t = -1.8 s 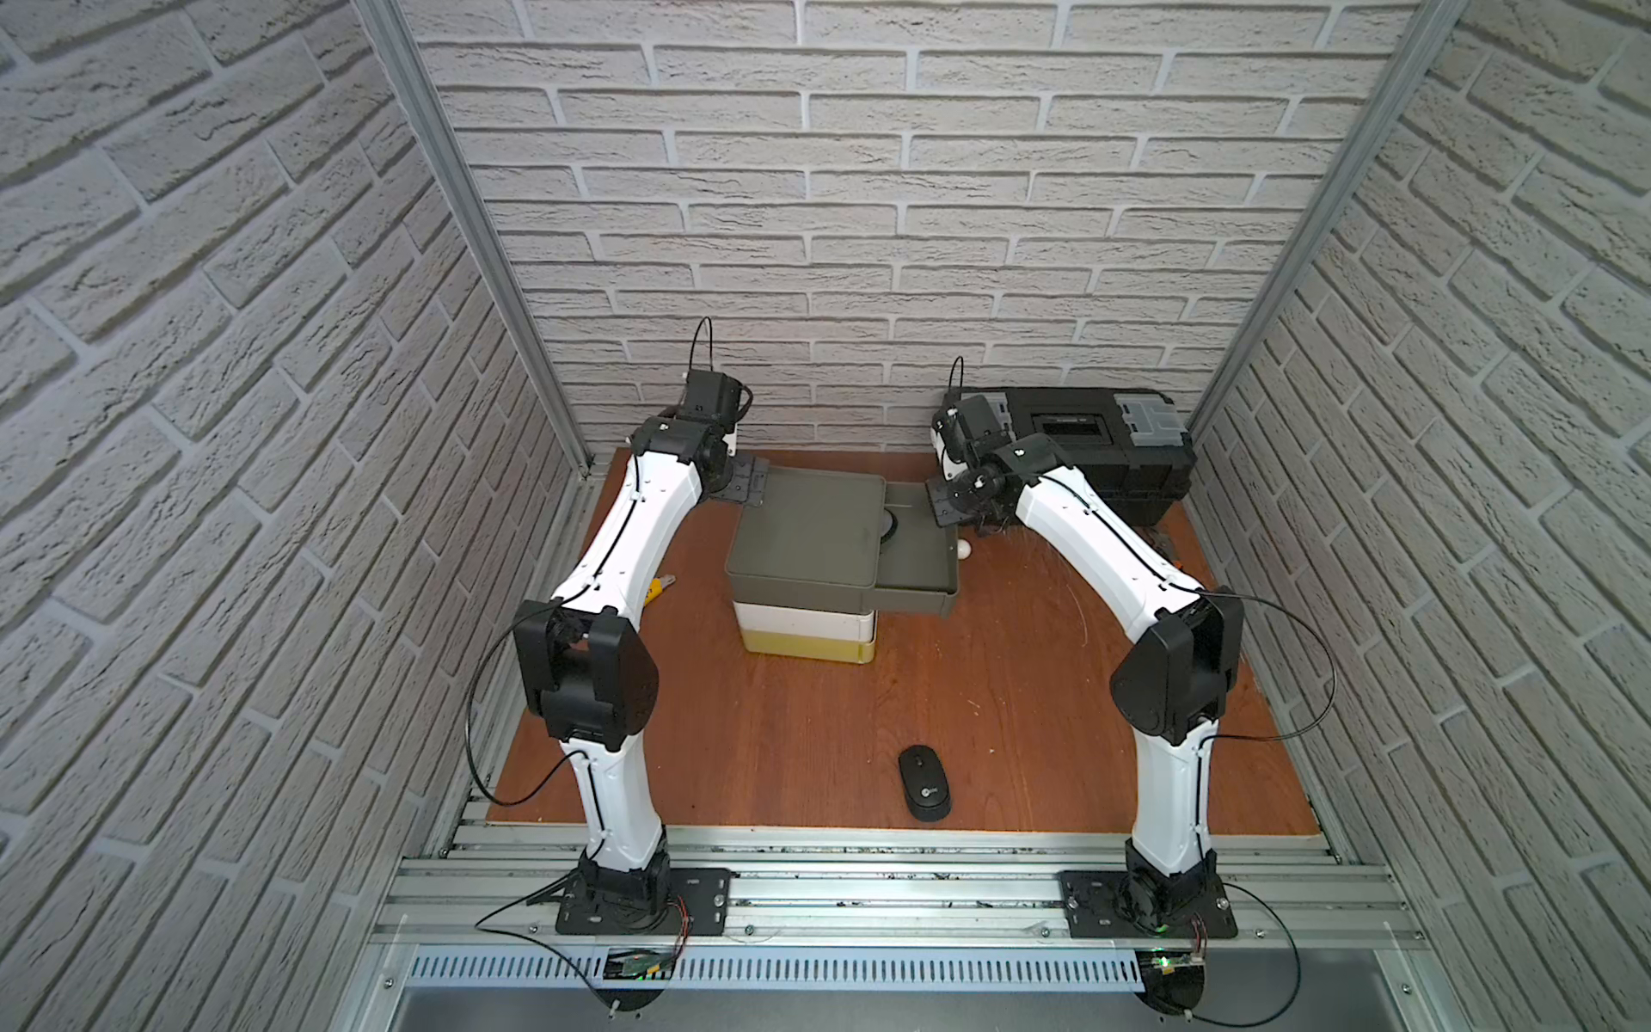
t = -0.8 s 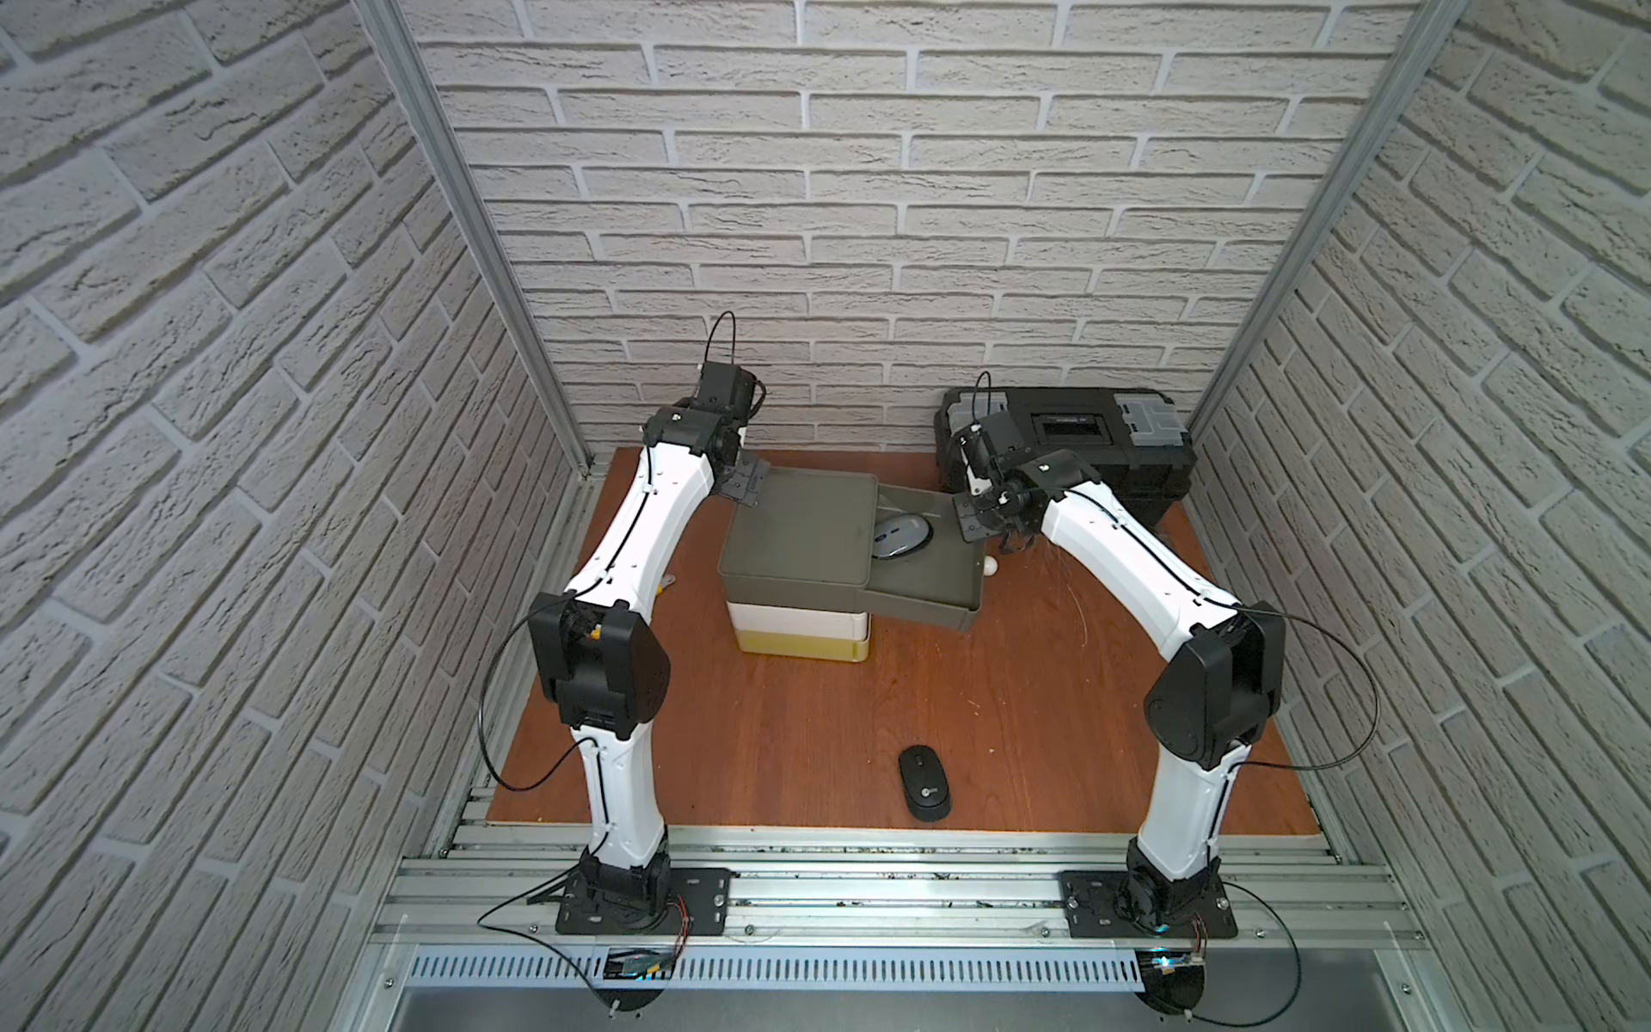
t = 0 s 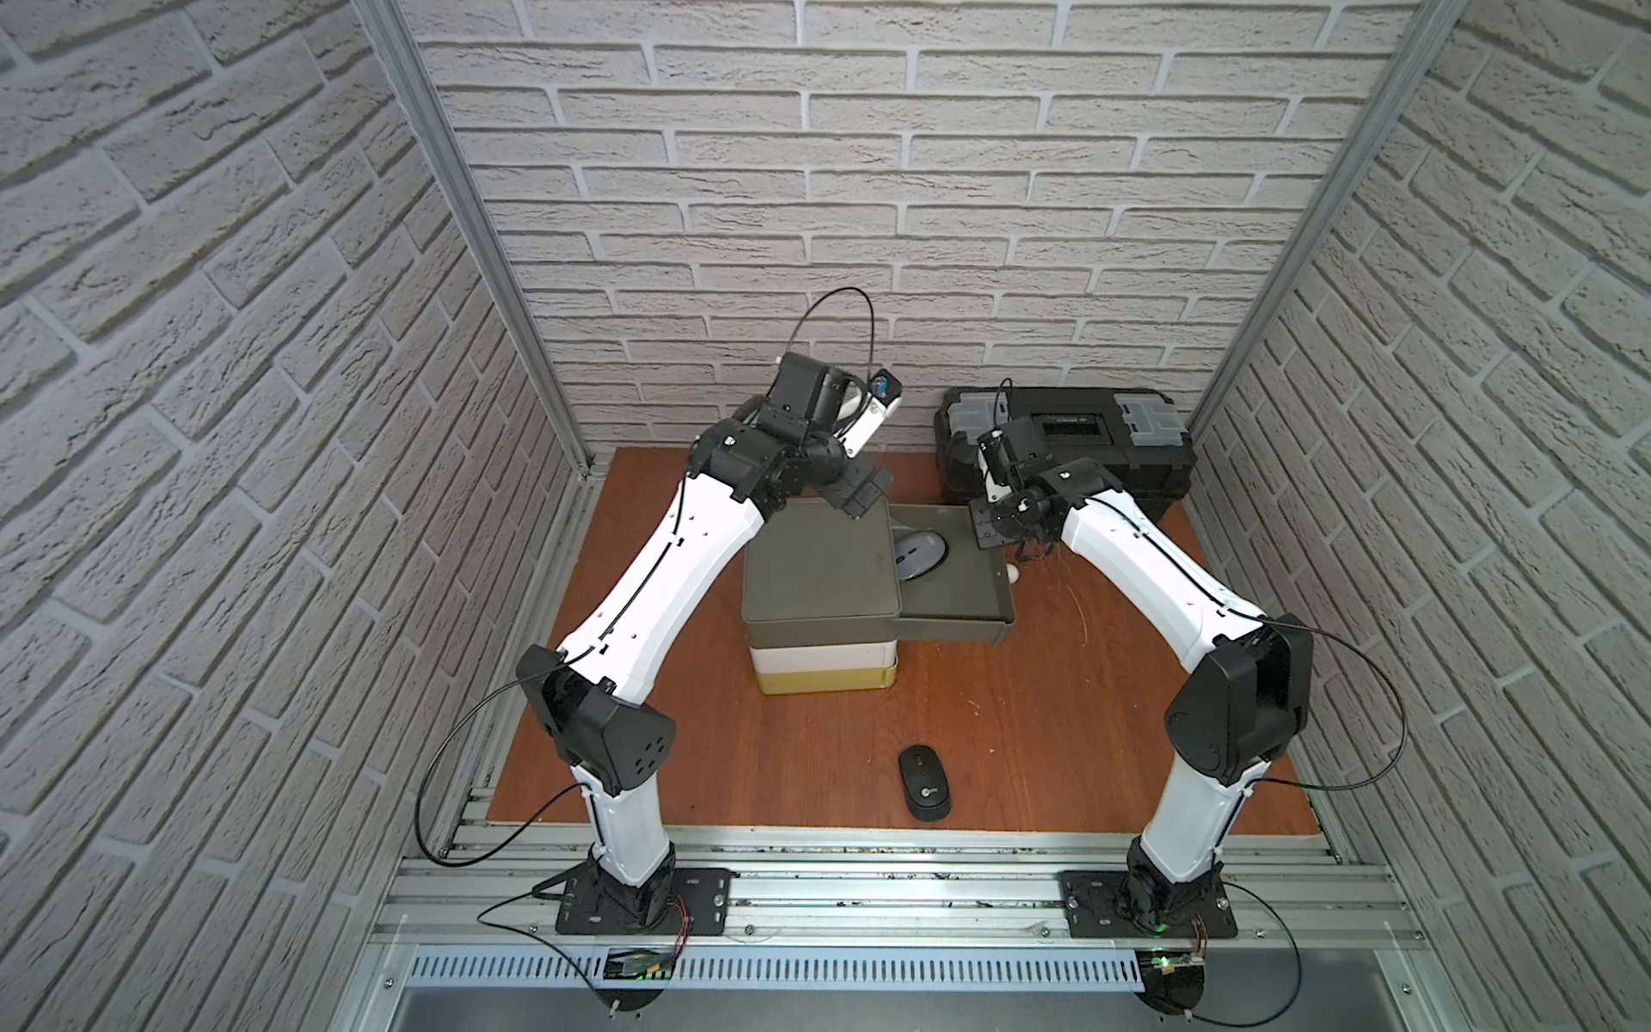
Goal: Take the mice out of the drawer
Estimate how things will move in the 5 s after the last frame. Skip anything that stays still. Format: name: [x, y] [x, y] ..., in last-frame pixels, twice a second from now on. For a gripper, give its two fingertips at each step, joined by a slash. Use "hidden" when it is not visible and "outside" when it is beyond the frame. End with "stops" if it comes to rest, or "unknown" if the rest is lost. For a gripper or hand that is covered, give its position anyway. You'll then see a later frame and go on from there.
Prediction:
dark grey mouse: [916, 555] [916, 555] hidden hidden hidden hidden hidden [820, 774] [848, 771] [866, 759] [849, 771]
robot's left gripper: [824, 432]/[877, 479] [890, 485]/[928, 535] [921, 520]/[944, 577] [914, 529]/[936, 584] [921, 548]/[938, 597] [926, 566]/[939, 602] [945, 520]/[957, 570] [861, 680]/[884, 734] [859, 730]/[898, 759] [855, 736]/[898, 747] [822, 751]/[878, 758]
robot's right gripper: [995, 526]/[997, 526] [1014, 528]/[1059, 530] [1074, 531]/[1117, 544] [1064, 536]/[1106, 548] [1059, 536]/[1101, 549] [1057, 535]/[1098, 547] [1054, 535]/[1095, 547] stops

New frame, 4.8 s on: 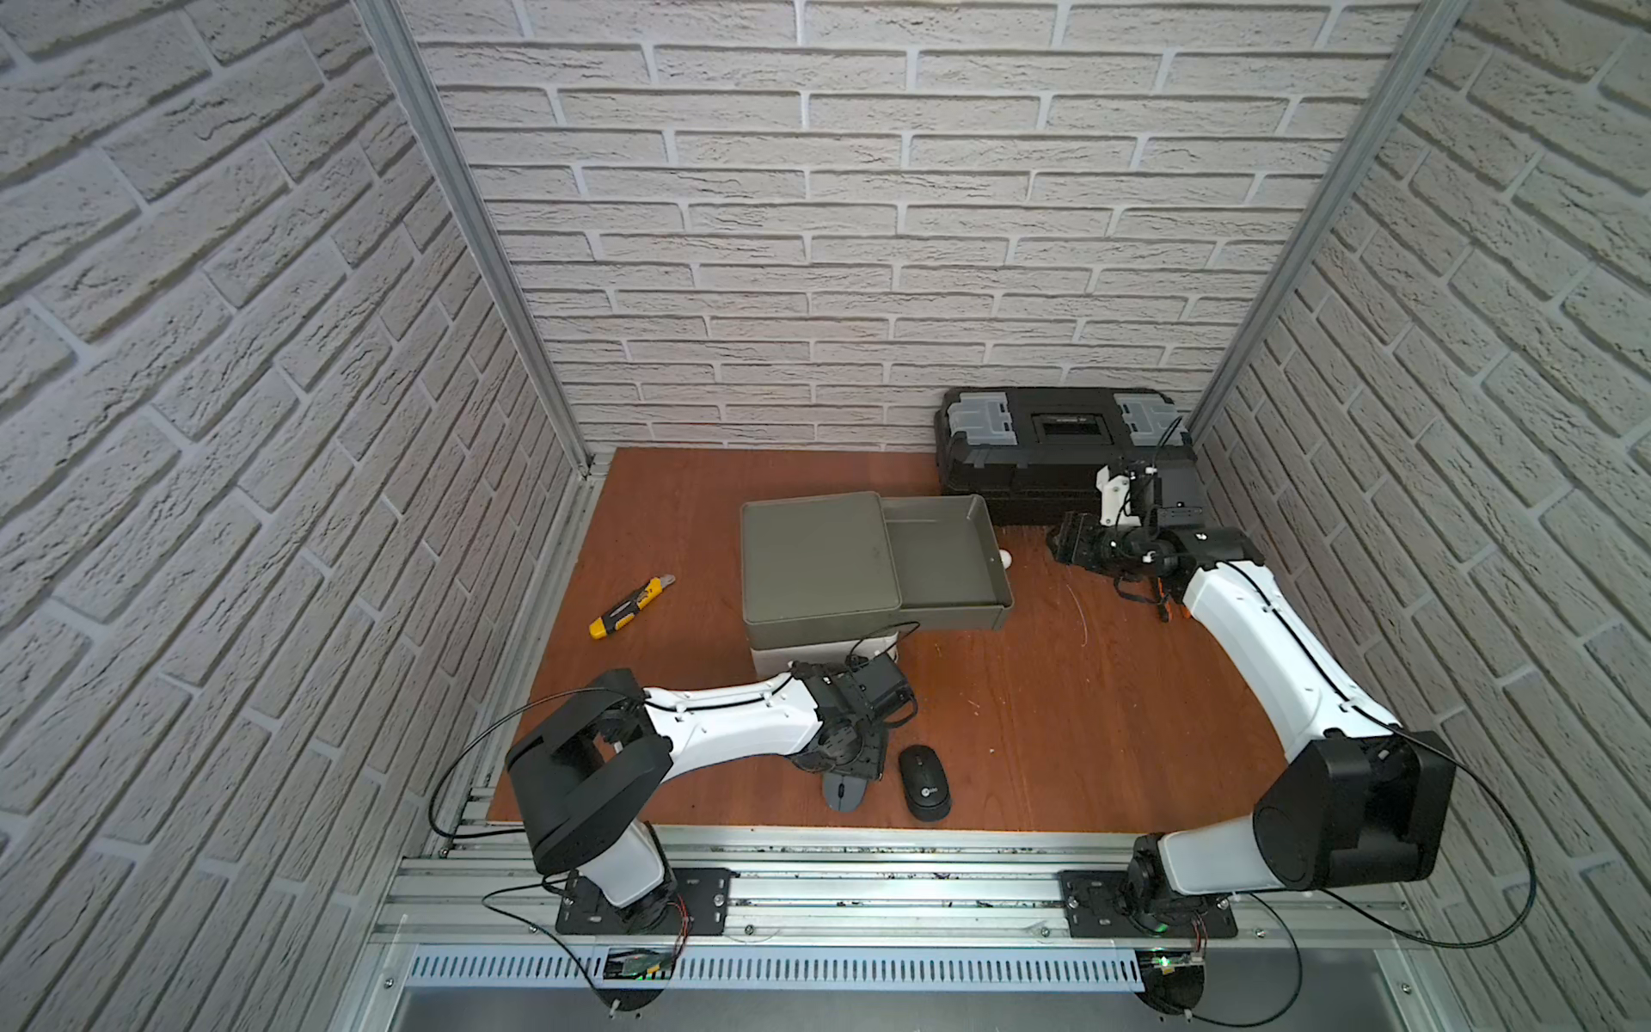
small three-tier drawer cabinet: [820, 593] [820, 593] [820, 593] [820, 593] [807, 593] [785, 593] [782, 593] [782, 593] [783, 590] [790, 577] [807, 552]
olive-grey drawer with white knob: [936, 565] [925, 563] [913, 561] [873, 565] [812, 574] [790, 574] [787, 573] [787, 573] [789, 569] [795, 557] [810, 531]
white drawer with yellow knob: [823, 604] [823, 604] [823, 604] [823, 604] [809, 605] [788, 605] [787, 604] [787, 604] [789, 601] [795, 590] [809, 565]
robot's left gripper: [827, 754]/[871, 760] [837, 728]/[903, 746] [650, 564]/[728, 557] [666, 613]/[725, 592] [717, 519]/[766, 499] [788, 472]/[831, 452] [636, 484]/[691, 456] [658, 542]/[716, 517] [705, 559]/[728, 553] [722, 540]/[724, 540] [748, 500]/[750, 499]
robot's right gripper: [1047, 539]/[1086, 550] [1042, 540]/[1081, 550] [1009, 559]/[1047, 567] [931, 556]/[967, 557] [893, 583]/[930, 581] [864, 584]/[900, 584] [894, 602]/[923, 607] [875, 585]/[882, 598] [862, 604]/[870, 617] [862, 606]/[870, 618] [872, 586]/[879, 597]

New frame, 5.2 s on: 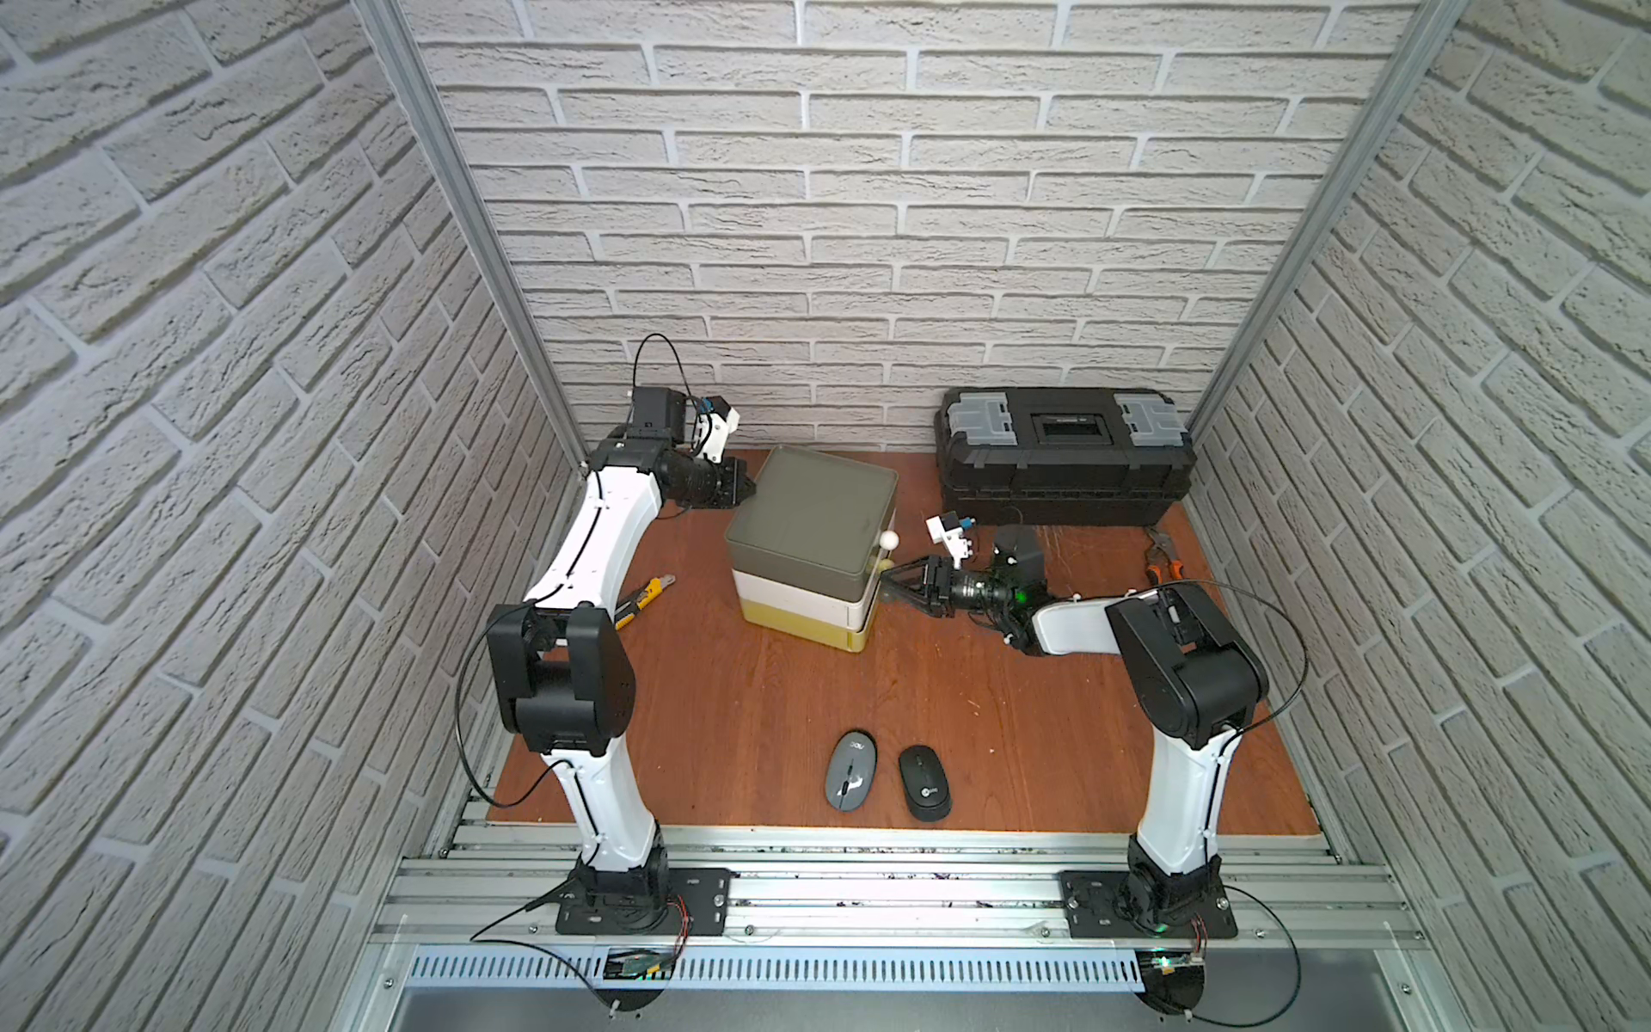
white drawer with yellow knob: [813, 560] [813, 560] [813, 560] [813, 560] [821, 561] [849, 568] [876, 579] stops
robot's left gripper: [753, 492]/[755, 492] [755, 495]/[757, 495] [755, 495]/[757, 495] [755, 495]/[757, 495] [753, 494]/[755, 494] [748, 492]/[750, 492] [745, 492]/[747, 492] [707, 490]/[748, 495] [771, 460]/[830, 493] [781, 484]/[836, 516] [752, 489]/[811, 505]
robot's right gripper: [883, 576]/[889, 588] [889, 571]/[894, 585] [886, 556]/[888, 567] [880, 558]/[880, 570] [882, 561]/[881, 568] [921, 569]/[921, 577] [968, 605]/[968, 606] [966, 615]/[969, 623] [931, 561]/[960, 567] [939, 578]/[975, 579] [949, 578]/[988, 574]

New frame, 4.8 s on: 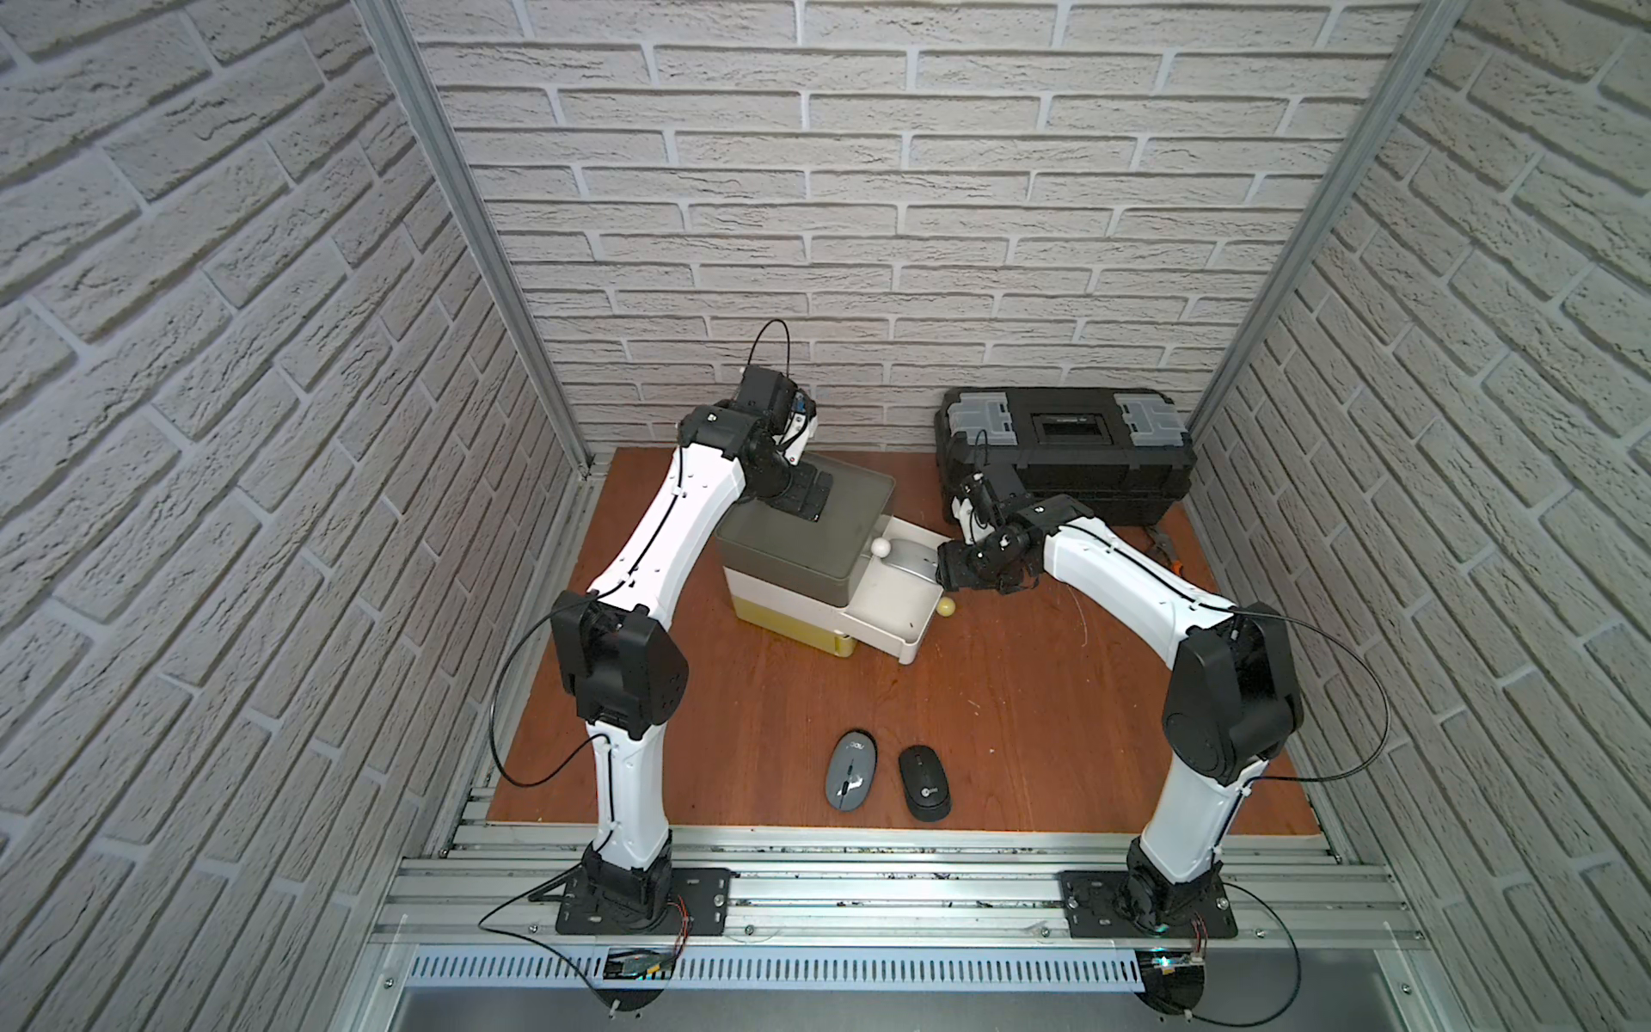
robot's left gripper: [767, 488]/[824, 506] [744, 494]/[803, 511] [739, 492]/[797, 515] [851, 478]/[888, 537] [924, 540]/[940, 594] [924, 551]/[936, 602] [922, 544]/[934, 597] [929, 567]/[938, 614] [927, 575]/[933, 621] [927, 579]/[931, 611] [931, 545]/[933, 584]
robot's right gripper: [941, 578]/[979, 575] [965, 577]/[1004, 571] [973, 576]/[1013, 569] [1019, 530]/[1062, 531] [1046, 563]/[1089, 569] [1045, 562]/[1087, 569] stops

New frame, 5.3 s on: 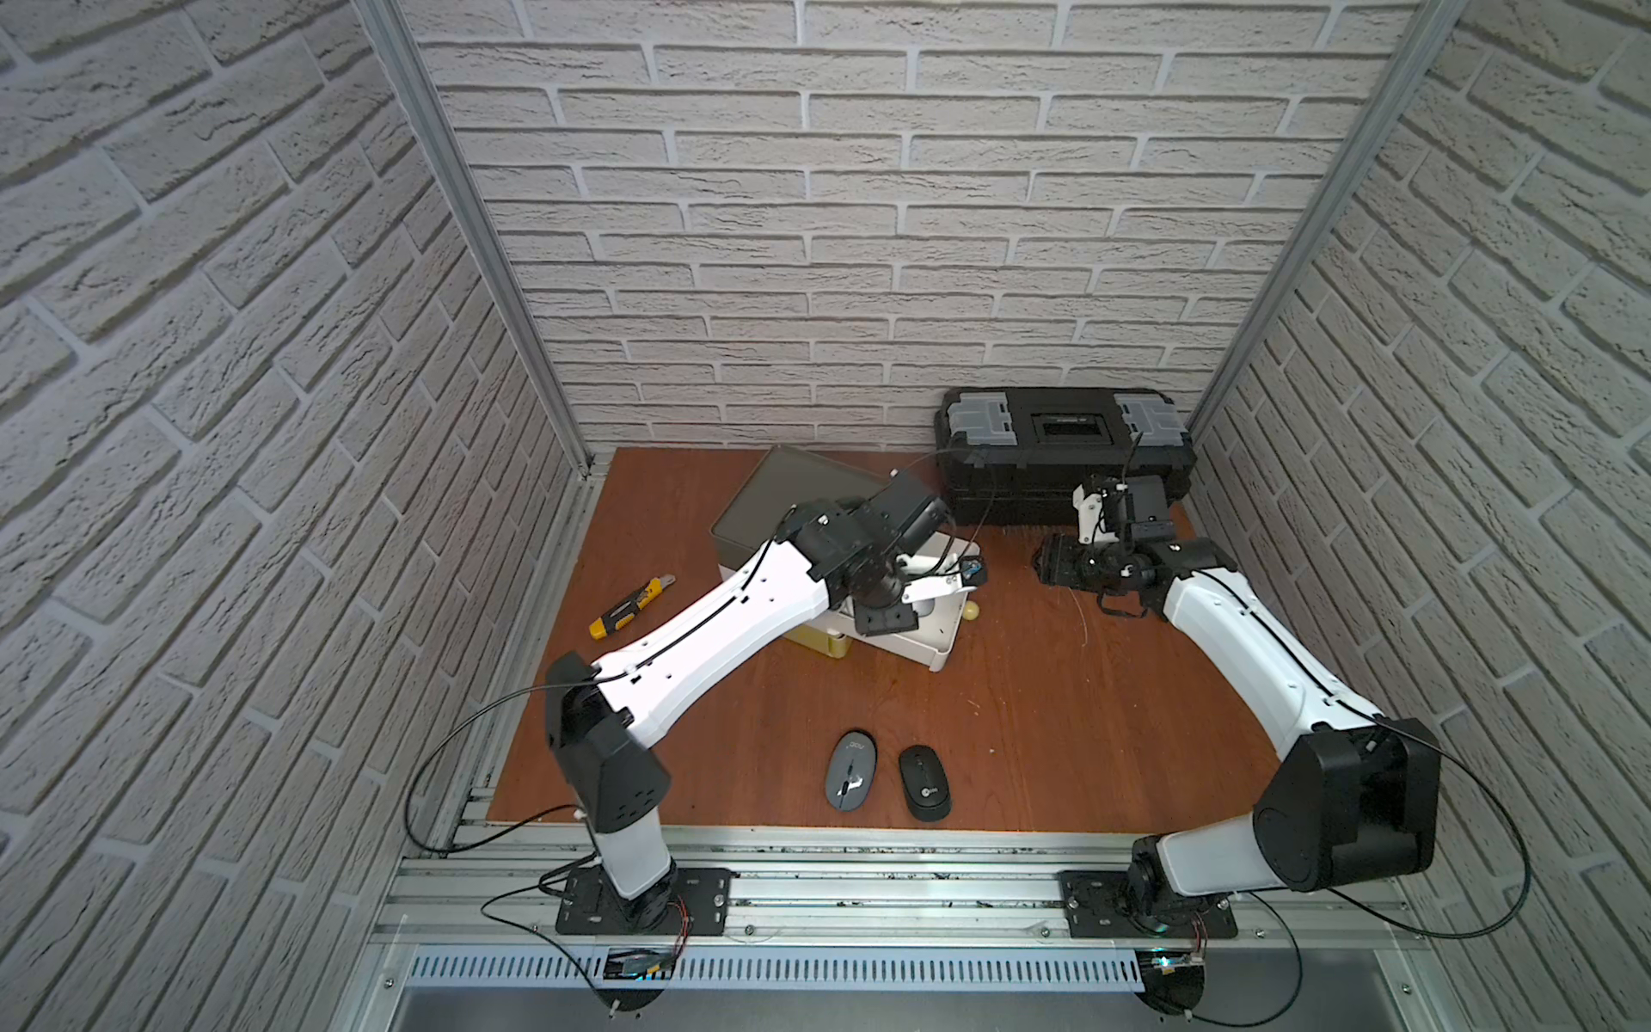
dark grey mouse: [851, 769] [851, 769] [854, 769] [868, 770] [896, 774] stops
robot's left gripper: [894, 576]/[900, 620] [798, 714]/[830, 747] [763, 743]/[804, 750] [798, 755]/[837, 763] [816, 754]/[870, 769] [813, 657]/[883, 674] [759, 536]/[827, 555] [742, 503]/[808, 525] [717, 509]/[781, 522] [882, 512]/[933, 557] [908, 555]/[958, 594]
robot's right gripper: [1036, 560]/[1075, 567] [1036, 559]/[1075, 567] [1035, 562]/[1074, 570] [1034, 562]/[1072, 570] [1034, 563]/[1072, 571] [1025, 569]/[1063, 576] [963, 585]/[998, 585] [953, 587]/[989, 587] [965, 588]/[1005, 585] [970, 588]/[974, 587] [970, 578]/[973, 578]

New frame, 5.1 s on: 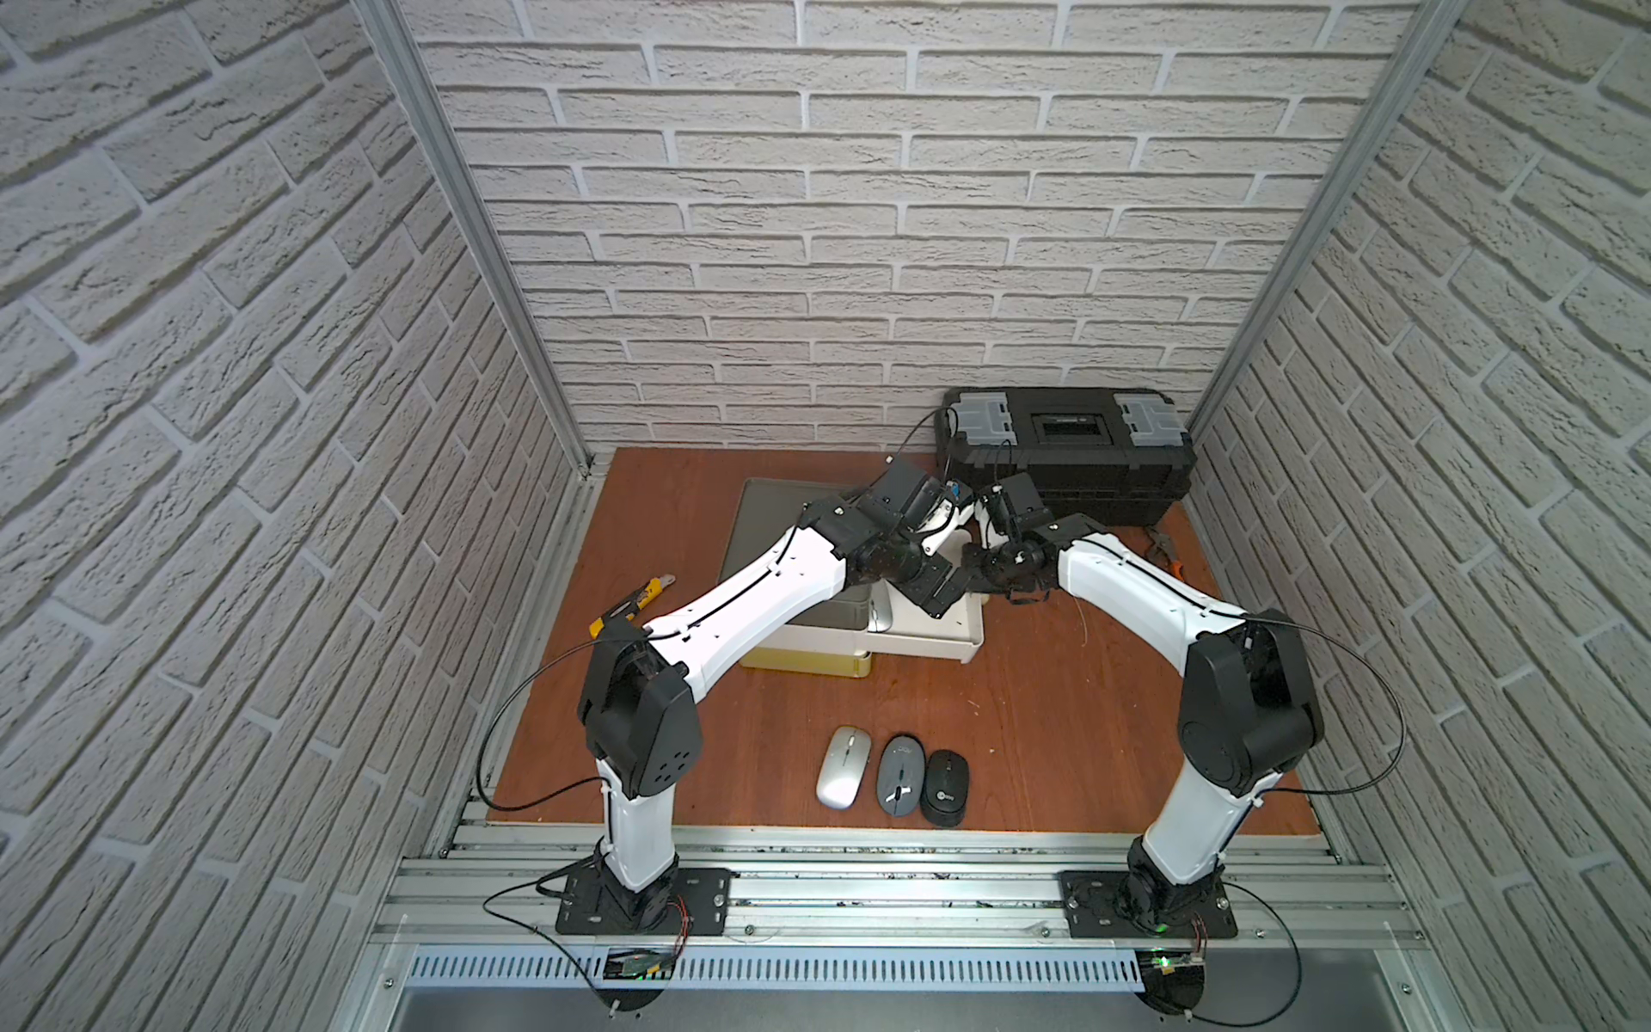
robot's left gripper: [906, 554]/[957, 593] [872, 524]/[928, 558] [720, 476]/[786, 484] [703, 502]/[767, 505] [705, 509]/[769, 512] stops
robot's right gripper: [970, 578]/[973, 578] [951, 585]/[981, 587] [918, 553]/[948, 549] [877, 595]/[906, 588] [868, 607]/[900, 601] [865, 604]/[898, 599] [872, 595]/[908, 588] [907, 586]/[946, 580] [929, 595]/[969, 588] [908, 586]/[946, 582] [899, 605]/[937, 597]

